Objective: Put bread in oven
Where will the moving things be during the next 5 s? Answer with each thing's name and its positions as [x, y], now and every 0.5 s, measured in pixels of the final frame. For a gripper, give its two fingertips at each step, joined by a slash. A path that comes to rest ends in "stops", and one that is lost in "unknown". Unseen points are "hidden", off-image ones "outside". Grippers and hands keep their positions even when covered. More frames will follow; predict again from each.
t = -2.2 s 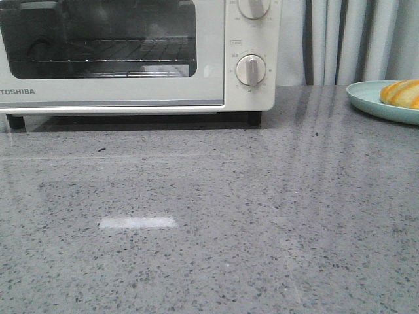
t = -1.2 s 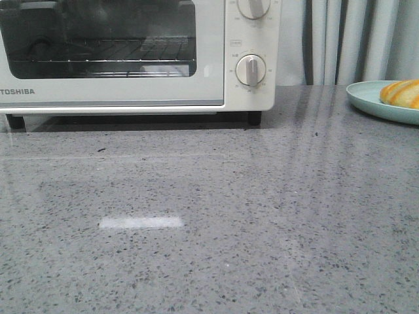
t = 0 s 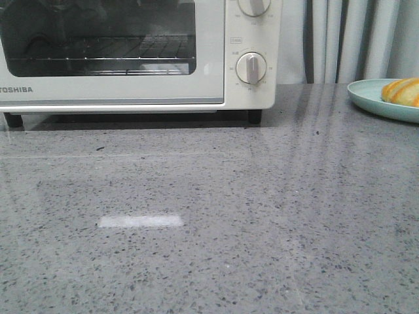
oven door with glass window: [104, 37] [103, 36] [103, 35] [102, 34] [101, 34] [98, 47] [96, 108] [100, 128] stops
golden croissant bread: [411, 93] [411, 93] [411, 93] [411, 93] [411, 93] [411, 93] [411, 93] [411, 93] [411, 93] [409, 83] [408, 72]
wire oven rack: [116, 48] [115, 47] [115, 46] [115, 45] [115, 44] [114, 43] [112, 53] [111, 61] stops

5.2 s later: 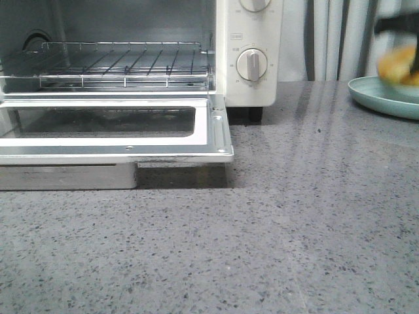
golden croissant bread: [407, 68] hidden [62, 25] [103, 50] [102, 52] [103, 48] stops
right gripper: [378, 29]/[413, 72] outside [56, 7]/[85, 26] [69, 39]/[122, 54] [74, 45]/[122, 56] [77, 34]/[118, 52] outside outside outside outside outside

